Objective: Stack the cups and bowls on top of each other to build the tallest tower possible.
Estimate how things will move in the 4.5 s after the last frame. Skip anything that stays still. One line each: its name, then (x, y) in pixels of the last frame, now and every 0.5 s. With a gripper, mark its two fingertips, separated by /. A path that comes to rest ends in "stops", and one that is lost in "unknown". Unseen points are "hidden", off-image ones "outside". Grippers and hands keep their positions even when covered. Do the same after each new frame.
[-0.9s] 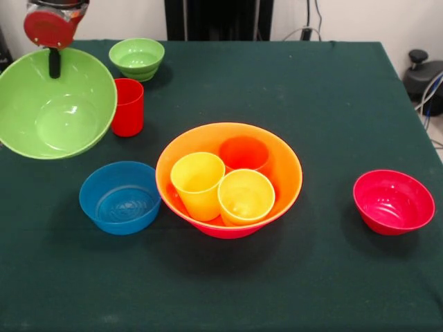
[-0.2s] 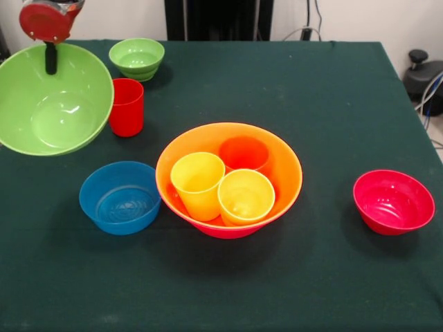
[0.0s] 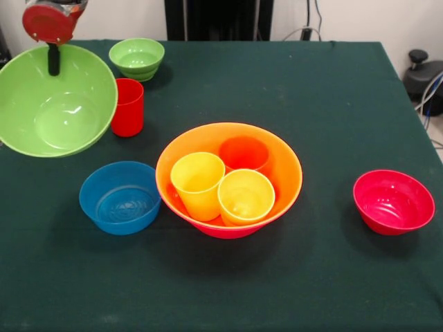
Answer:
large green bowl: (55, 101) (69, 105) (92, 109) (115, 106) (129, 103) (133, 98) (145, 102) (156, 122) (175, 163) (197, 168)
red and black robot gripper: (54, 74)/(54, 68) (69, 78)/(69, 72) (89, 82)/(90, 75) (110, 79)/(111, 73) (123, 75)/(124, 69) (127, 68)/(128, 62) (137, 71)/(138, 64) (145, 89)/(147, 82) (161, 126)/(163, 118) (181, 131)/(183, 123)

